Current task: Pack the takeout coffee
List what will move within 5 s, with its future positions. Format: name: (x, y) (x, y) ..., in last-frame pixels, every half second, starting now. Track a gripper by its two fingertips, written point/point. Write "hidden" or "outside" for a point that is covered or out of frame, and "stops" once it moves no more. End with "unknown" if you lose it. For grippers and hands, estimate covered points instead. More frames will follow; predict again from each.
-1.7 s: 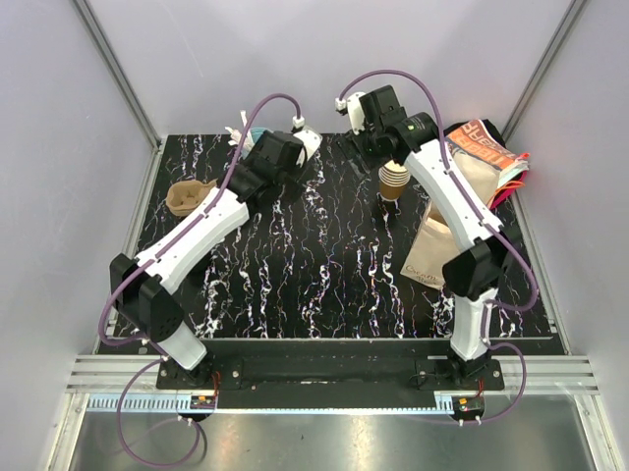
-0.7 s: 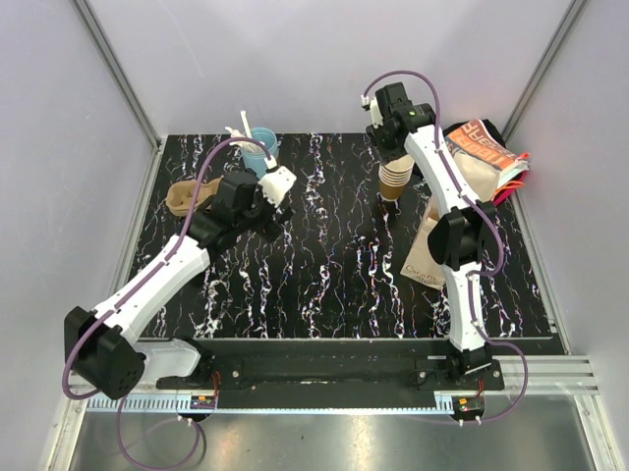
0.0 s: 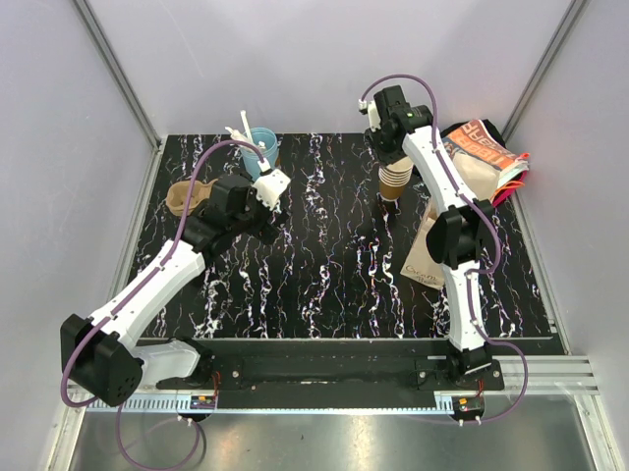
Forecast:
brown paper cup: (395, 173) (395, 173) (398, 172) (399, 169) (400, 162) hidden hidden (304, 223) (302, 225) stops
robot's left gripper: (253, 202)/(280, 225) (254, 202)/(281, 225) (254, 202)/(280, 225) (254, 203)/(281, 225) (251, 202)/(279, 224) (220, 190)/(253, 203) (184, 186)/(220, 194) (174, 195)/(209, 198) (174, 196)/(209, 198) (181, 196)/(214, 199) (197, 188)/(229, 197)
robot's right gripper: (383, 166)/(391, 163) (385, 169)/(388, 168) (387, 168)/(387, 168) (391, 161)/(391, 161) (396, 147)/(396, 147) (372, 136)/(372, 136) (320, 202)/(320, 202) (300, 222)/(300, 222) (295, 233)/(295, 233) (290, 241)/(295, 229) (286, 232)/(300, 201)

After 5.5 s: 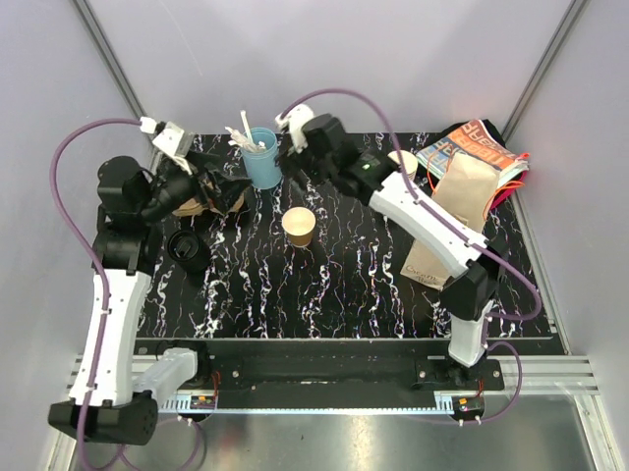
robot's left gripper: (224, 158)/(252, 178) (351, 166)/(366, 203) (388, 181)/(399, 223) (412, 173)/(421, 219) (403, 168)/(410, 218) (304, 120)/(342, 148) (240, 114)/(288, 118) (216, 103)/(265, 106) (222, 96)/(266, 112) (218, 92)/(261, 108) (239, 109)/(280, 126)
robot's right gripper: (297, 177)/(325, 154) (318, 106)/(360, 101) (335, 83)/(377, 91) (344, 49)/(386, 64) (384, 14)/(429, 38) (393, 42)/(436, 66) (377, 56)/(423, 75) (381, 61)/(429, 71) (447, 55)/(492, 74) (502, 51)/(540, 74) (521, 53)/(559, 78)

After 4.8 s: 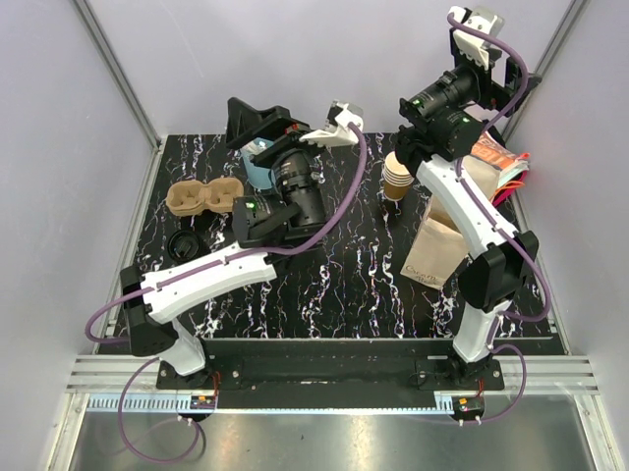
black cup lid: (185, 245) (185, 245) hidden (185, 245) (185, 245) (185, 245) (185, 245) (185, 245) (186, 243) (188, 236) (202, 216)
robot's left gripper: (233, 99)/(275, 114) (228, 97)/(264, 124) (166, 100)/(213, 122) (128, 134)/(172, 153) (137, 192)/(175, 208) (173, 227)/(203, 240) (188, 239)/(205, 247) (194, 243)/(202, 247) (198, 245)/(200, 246) (197, 234)/(198, 235) (211, 218)/(212, 219)
robot's right gripper: (504, 53)/(542, 75) (540, 51)/(578, 84) (543, 66)/(597, 91) (499, 90)/(552, 100) (445, 129)/(492, 117) (437, 144)/(484, 128) (429, 151)/(473, 135) (426, 154)/(470, 138) (426, 155)/(469, 138) (418, 160)/(460, 141) (374, 187)/(401, 150)

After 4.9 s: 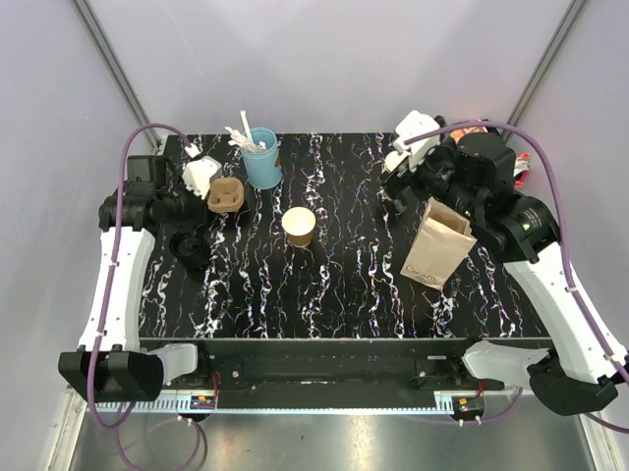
black cup lid: (192, 217) (257, 211) (289, 213) (289, 215) (288, 216) (284, 214) (281, 212) (288, 220) (296, 226) (299, 231) (290, 208)
robot's left gripper: (204, 218)/(206, 219) (259, 226)/(259, 227) (290, 226)/(290, 227) (298, 232)/(298, 233) (296, 237)/(296, 238) (296, 230)/(295, 242) (294, 210)/(293, 239) (301, 223)/(297, 251) (304, 238)/(302, 254) (304, 252)/(303, 256) (290, 200)/(291, 200)
robot's right gripper: (382, 179)/(414, 145) (341, 213)/(351, 171) (316, 231)/(313, 186) (311, 237)/(303, 195) (305, 235)/(299, 208) (307, 237)/(306, 232) (314, 247)/(313, 240) (317, 253)/(316, 247) (312, 250)/(311, 244) (315, 250)/(314, 223) (329, 225)/(337, 186)

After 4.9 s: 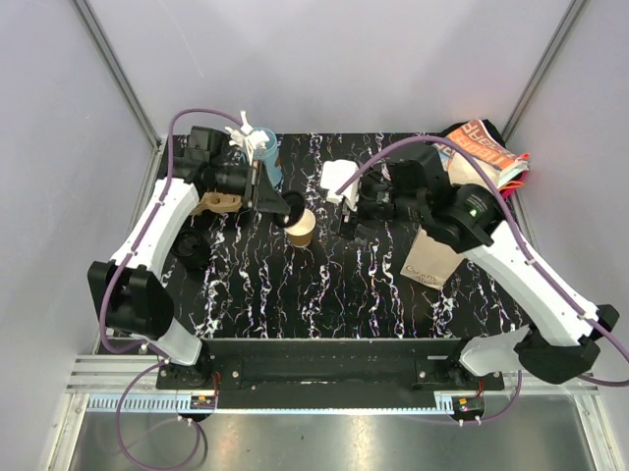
black cup lid: (289, 209) (295, 200) (295, 195) (293, 195) (293, 195) (294, 197) (297, 214) (297, 223) stops
robot's left gripper: (290, 209)/(291, 210) (299, 190)/(300, 189) (298, 183)/(298, 181) (297, 186)/(298, 185) (297, 186)/(298, 185) (294, 187)/(295, 182) (259, 170)/(268, 165) (199, 197)/(223, 193) (188, 202)/(216, 197) stops
robot's right gripper: (330, 227)/(337, 187) (314, 219)/(321, 192) (304, 217)/(310, 196) (295, 218)/(299, 201) (297, 203)/(297, 202) (296, 206)/(296, 206) (302, 223)/(302, 223) (296, 232)/(296, 232) (296, 228)/(296, 228) (302, 228)/(302, 228) (302, 230)/(302, 230)

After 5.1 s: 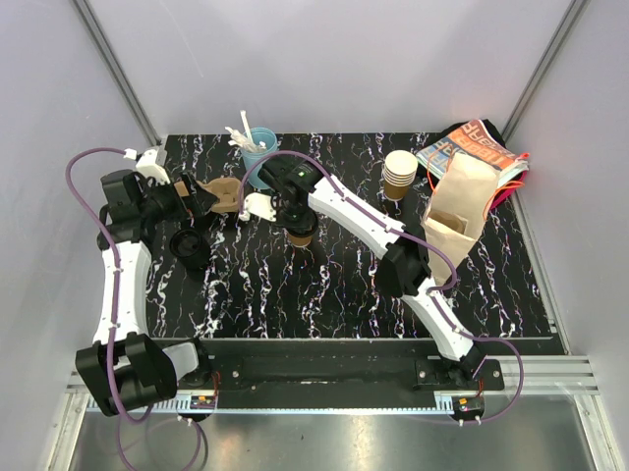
robot's left gripper: (188, 201)/(216, 197) (190, 202)/(216, 197) (190, 202)/(217, 198) (191, 202)/(218, 198) (229, 206)/(254, 209) (262, 196)/(285, 198) (278, 209)/(297, 210) (287, 208)/(300, 208) (287, 214)/(297, 213) (291, 215)/(297, 214) (296, 216)/(301, 215)
robot's right gripper: (302, 230)/(302, 230) (300, 228)/(300, 228) (299, 232)/(299, 225) (298, 238)/(297, 211) (317, 210)/(333, 177) (325, 226)/(346, 202) (327, 219)/(348, 199) (325, 220)/(345, 201) (325, 221)/(345, 201) (323, 221)/(343, 203) (325, 215)/(337, 210)

